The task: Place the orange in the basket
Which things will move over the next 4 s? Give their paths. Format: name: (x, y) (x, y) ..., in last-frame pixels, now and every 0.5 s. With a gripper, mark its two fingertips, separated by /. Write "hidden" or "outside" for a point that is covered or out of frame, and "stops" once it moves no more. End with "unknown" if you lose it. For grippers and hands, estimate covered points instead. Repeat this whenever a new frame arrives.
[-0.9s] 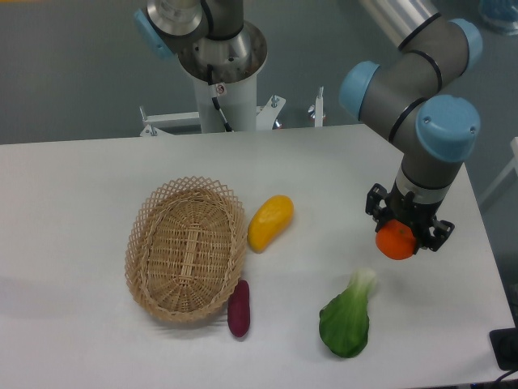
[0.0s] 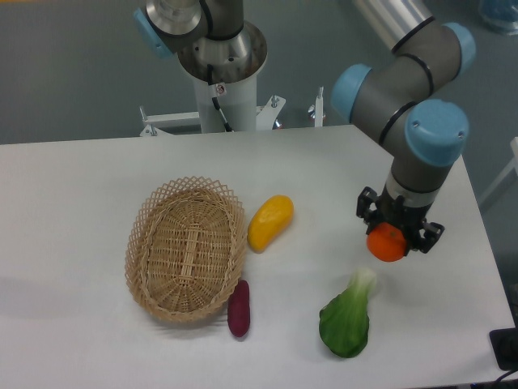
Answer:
orange: (387, 241) (326, 260) (265, 271) (211, 271) (176, 275) (172, 278) (173, 277) stops
gripper: (402, 247)/(377, 233) (351, 268)/(326, 256) (279, 279)/(256, 266) (224, 276)/(204, 260) (187, 282)/(167, 262) (191, 288)/(160, 261) (274, 289)/(231, 270) (365, 267)/(319, 248) (399, 247)/(355, 224)

